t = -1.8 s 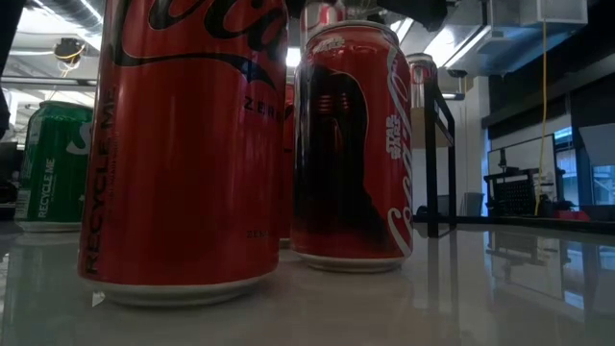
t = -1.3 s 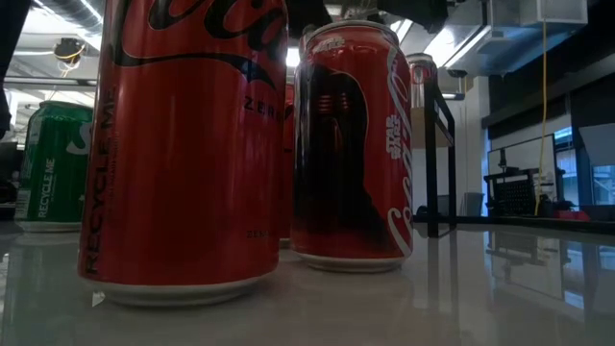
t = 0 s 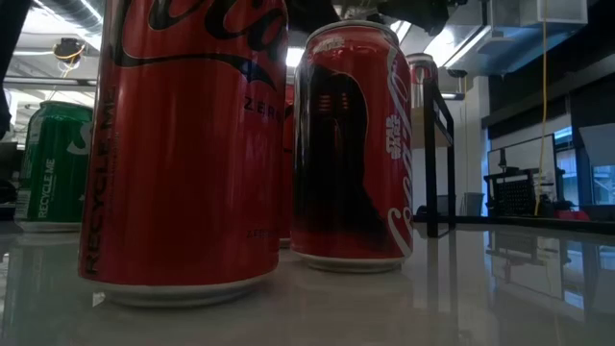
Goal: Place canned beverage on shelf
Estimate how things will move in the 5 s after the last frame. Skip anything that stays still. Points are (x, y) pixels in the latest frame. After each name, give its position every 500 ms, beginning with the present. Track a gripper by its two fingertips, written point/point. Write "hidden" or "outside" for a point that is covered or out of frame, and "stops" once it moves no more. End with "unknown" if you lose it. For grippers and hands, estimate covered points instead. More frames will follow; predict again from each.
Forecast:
right gripper: (354, 42)/(379, 44) (352, 40)/(379, 42) outside outside (317, 46)/(363, 46) (315, 53)/(360, 53) (312, 62)/(356, 62) (311, 65)/(352, 65) (314, 65)/(352, 65) (323, 61)/(361, 61) (339, 55)/(375, 55)

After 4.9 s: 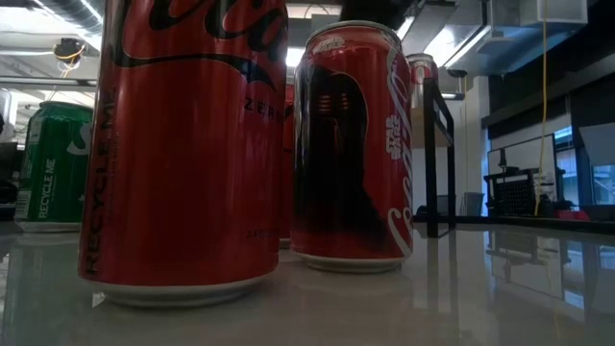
silver Diet Coke can: hidden hidden (392, 47) (402, 55) (407, 64) (410, 66) stops
right gripper: (334, 56)/(371, 56) (356, 50)/(390, 50) (375, 44)/(406, 46) (384, 48)/(415, 50) (390, 56)/(422, 58) (393, 58)/(425, 60) stops

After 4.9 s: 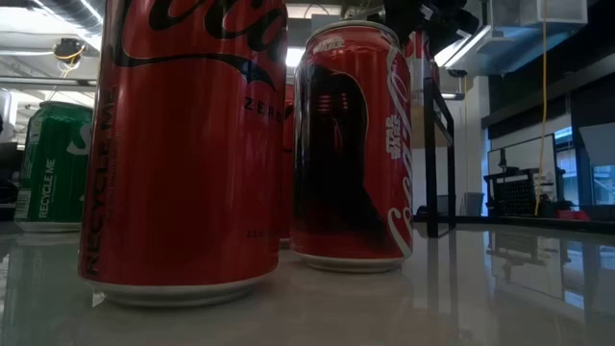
right gripper: (396, 60)/(429, 62) (395, 59)/(428, 61) (393, 58)/(428, 60) (376, 40)/(418, 46) (379, 35)/(415, 40) (385, 40)/(418, 46) (391, 49)/(422, 54) (393, 54)/(424, 58) (391, 51)/(425, 55) (386, 26)/(422, 34) outside

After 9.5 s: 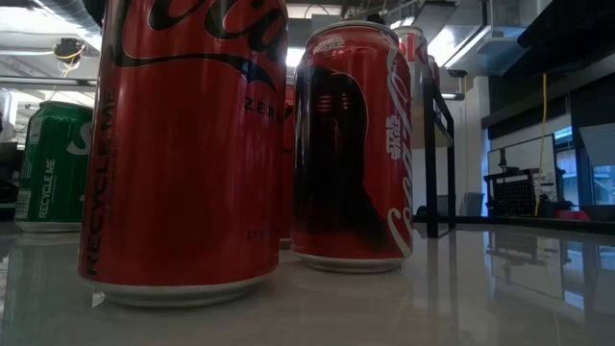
red Coca-Cola can: hidden hidden hidden hidden hidden (266, 77) (286, 37) hidden hidden hidden hidden
left gripper: outside outside outside outside outside outside outside (318, 62)/(358, 62) (323, 71)/(360, 71) (326, 75)/(362, 75) (327, 75)/(363, 75)

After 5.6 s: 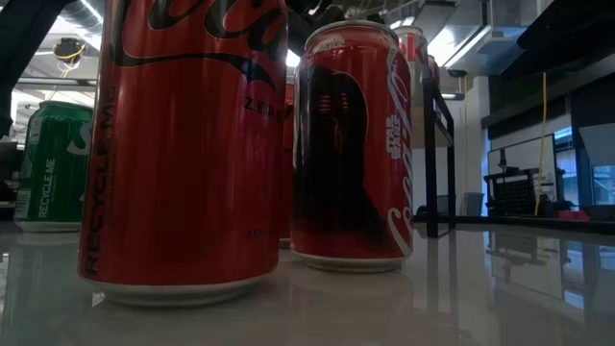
left gripper: (327, 75)/(363, 75) (327, 75)/(363, 75) (327, 75)/(363, 75) (327, 75)/(363, 75) (323, 74)/(365, 74) (321, 73)/(365, 73) (317, 71)/(363, 71) (300, 72)/(347, 72) (283, 73)/(332, 73) (268, 73)/(316, 73) (265, 73)/(313, 73)

